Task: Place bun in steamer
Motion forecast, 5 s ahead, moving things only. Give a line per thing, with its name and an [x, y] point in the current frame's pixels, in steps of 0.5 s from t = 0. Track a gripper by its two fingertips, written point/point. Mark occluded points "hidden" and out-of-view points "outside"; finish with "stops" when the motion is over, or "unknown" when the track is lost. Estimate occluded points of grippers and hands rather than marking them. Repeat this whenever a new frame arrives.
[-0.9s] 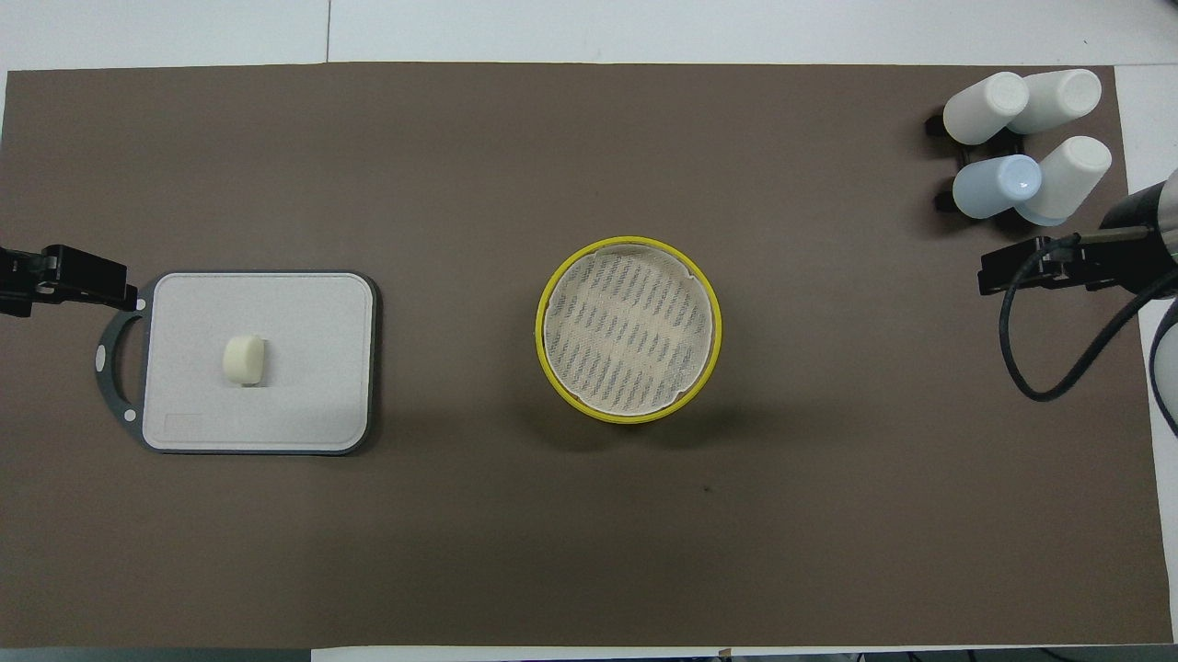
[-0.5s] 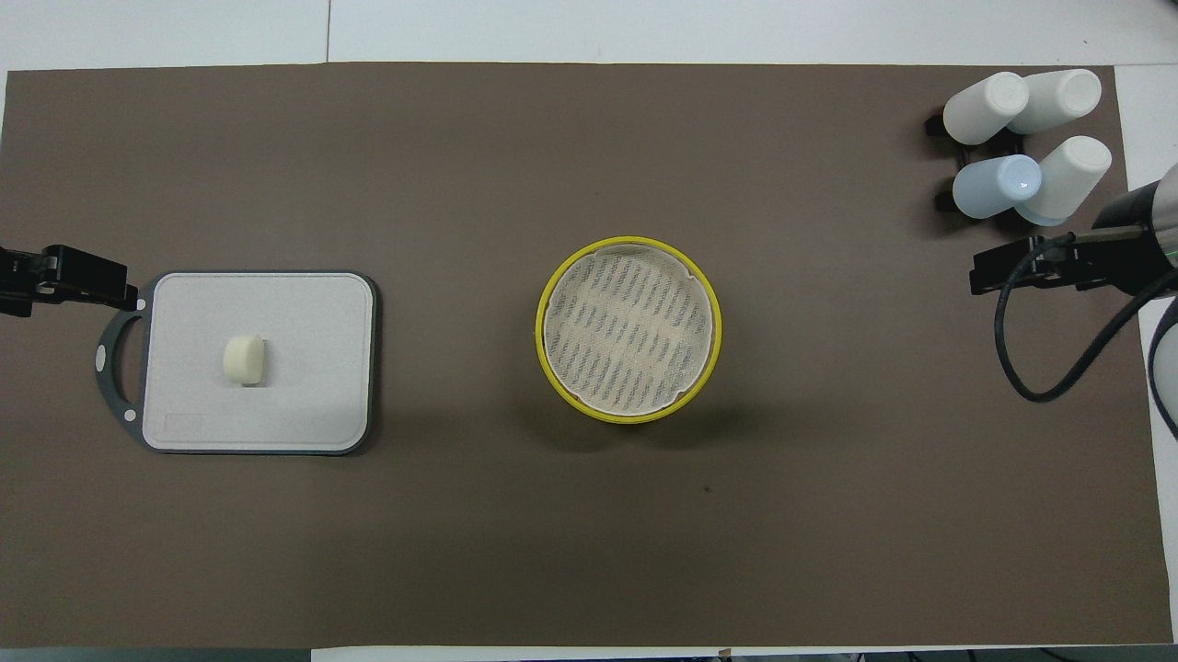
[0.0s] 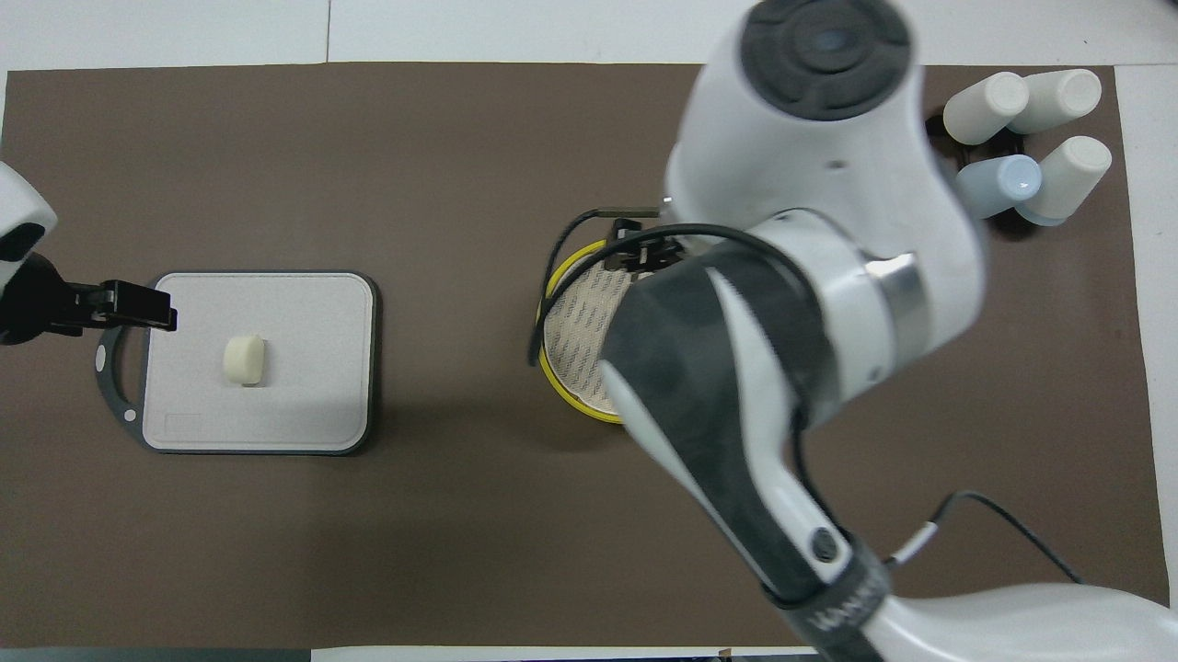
pale bun: [245, 360] [245, 360] [245, 360] [250, 358] [270, 308] [449, 284] hidden hidden hidden hidden hidden
yellow-rimmed steamer lid: [630, 329] [630, 329] [630, 329] [631, 329] [791, 302] [979, 284] [1046, 286] [1058, 289] [948, 294] [755, 303] [659, 325]
robot's left gripper: [164, 317]/[74, 323] [257, 377]/[188, 376] [279, 373]/[214, 369] [267, 363]/[236, 361] [248, 326]/[222, 326] [467, 264]/[439, 271] [611, 326]/[585, 331] [620, 328]/[591, 334] [620, 316]/[554, 332] [351, 266]/[266, 288] [152, 286]/[60, 302]
robot's right gripper: [736, 275]/[645, 271] [561, 330]/[486, 328] [562, 358]/[499, 358] [547, 356]/[536, 356] [647, 321]/[638, 322] [887, 295]/[877, 298] [977, 307]/[968, 309] [972, 309]/[963, 311] [932, 298]/[923, 300] [657, 308]/[648, 309] [546, 346]/[537, 347]

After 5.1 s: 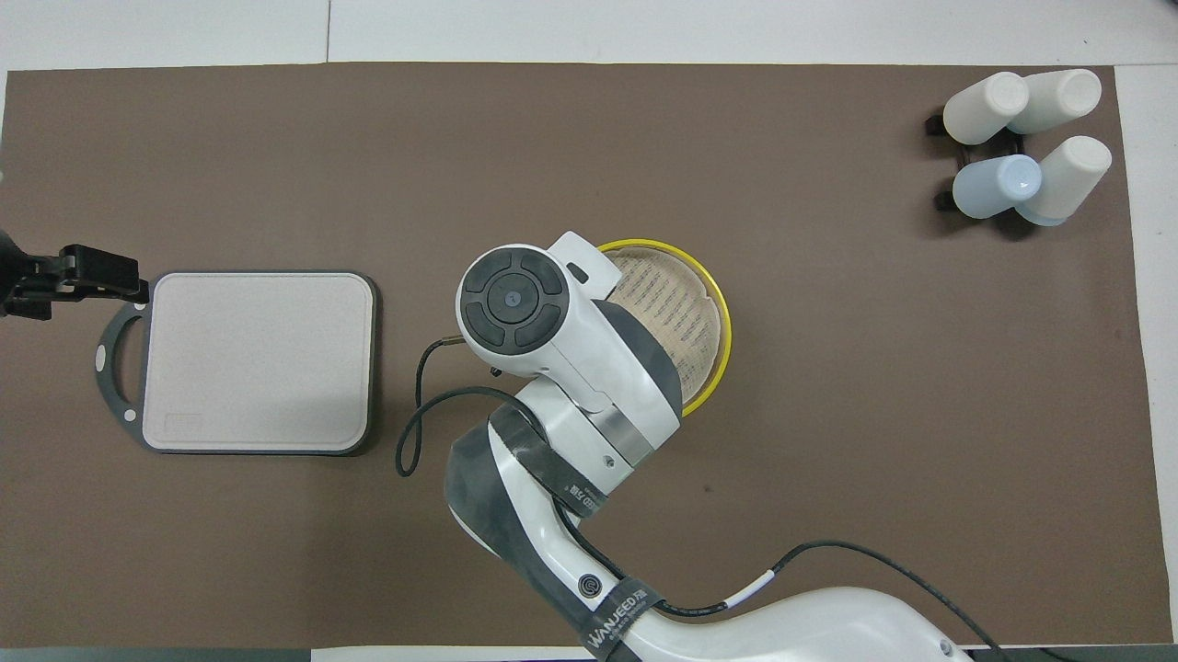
robot's right gripper: [549, 344]/[541, 345] [544, 344]/[536, 344] [537, 347]/[530, 348] [544, 339]/[537, 340] [544, 333]/[536, 334] [543, 335]/[535, 336] [561, 334]/[521, 340] [652, 298]/[574, 300] [923, 247]/[831, 240] [1119, 308]/[1016, 312] [1107, 300]/[1007, 306]

